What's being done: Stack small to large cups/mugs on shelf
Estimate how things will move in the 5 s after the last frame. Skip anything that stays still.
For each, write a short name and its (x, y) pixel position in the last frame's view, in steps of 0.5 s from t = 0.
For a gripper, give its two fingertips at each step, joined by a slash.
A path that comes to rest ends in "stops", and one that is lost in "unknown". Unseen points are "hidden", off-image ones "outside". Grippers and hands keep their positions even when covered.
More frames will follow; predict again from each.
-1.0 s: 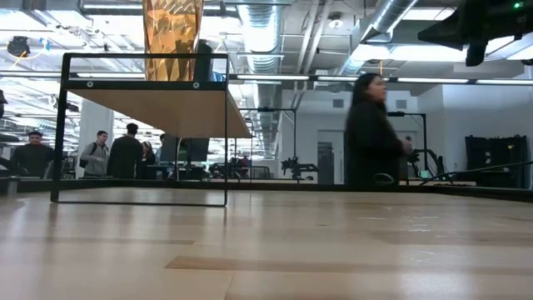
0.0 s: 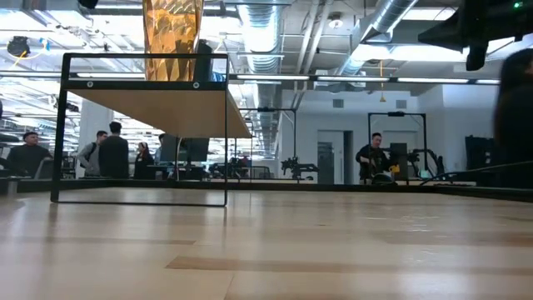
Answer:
robot's left gripper: outside (130, 8)/outside (127, 12)/(127, 12) (129, 53)/(129, 53) (142, 80)/(142, 80) (144, 93)/(144, 93) stops
robot's right gripper: (417, 38)/(417, 39) (417, 38)/(417, 39) (416, 35)/(416, 36) (408, 41)/(408, 42) (405, 59)/(405, 60) (402, 71)/(402, 72) (402, 108)/(403, 109) stops

